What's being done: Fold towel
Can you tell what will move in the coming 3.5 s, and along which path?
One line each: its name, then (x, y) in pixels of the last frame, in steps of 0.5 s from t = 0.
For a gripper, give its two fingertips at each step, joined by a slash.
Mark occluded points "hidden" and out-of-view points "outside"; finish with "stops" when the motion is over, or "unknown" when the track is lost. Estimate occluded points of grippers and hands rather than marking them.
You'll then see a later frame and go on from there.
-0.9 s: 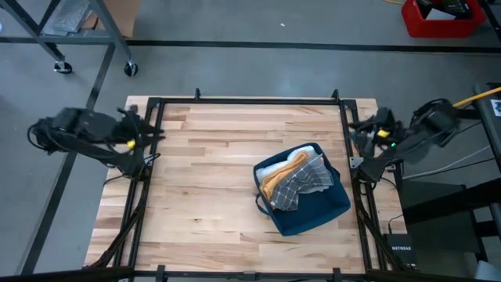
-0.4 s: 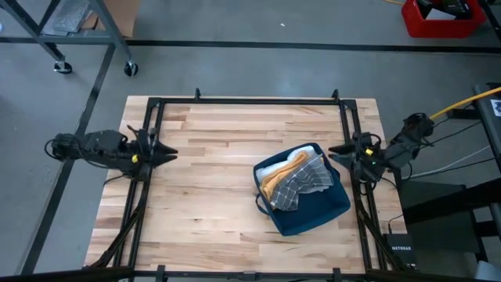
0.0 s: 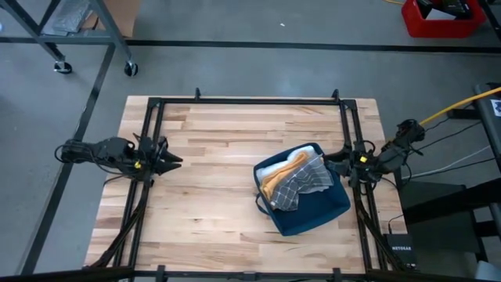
robot's left gripper: (183, 161)/(182, 166) (187, 172)/(185, 177) (187, 172)/(185, 176) (188, 166)/(186, 170) (191, 161)/(190, 166) (193, 165)/(193, 170) stops
robot's right gripper: (323, 164)/(323, 158) (321, 173)/(319, 166) (321, 177)/(318, 170) (325, 183)/(320, 175) (312, 175)/(310, 168) (311, 171)/(309, 164) stops

